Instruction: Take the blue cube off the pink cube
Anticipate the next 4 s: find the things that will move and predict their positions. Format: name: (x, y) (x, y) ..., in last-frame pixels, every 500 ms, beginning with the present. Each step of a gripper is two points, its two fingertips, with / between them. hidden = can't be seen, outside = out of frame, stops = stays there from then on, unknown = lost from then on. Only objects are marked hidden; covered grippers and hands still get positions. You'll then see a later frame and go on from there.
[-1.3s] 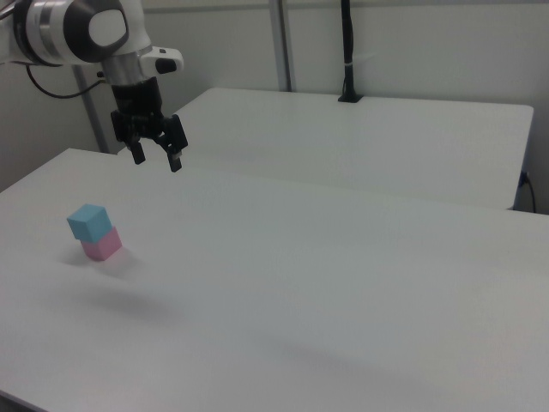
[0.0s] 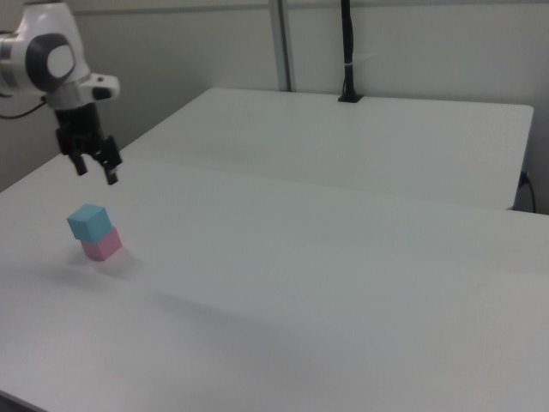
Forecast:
blue cube: (89, 223) (95, 220) (101, 217) (126, 221) (186, 240) (201, 240) stops
gripper: (114, 184)/(86, 175) (96, 221)/(69, 214) (92, 226)/(76, 221) (136, 218)/(119, 214) (194, 241)/(176, 239) (205, 211)/(175, 207) (174, 178)/(142, 174) (185, 170)/(152, 165) unknown

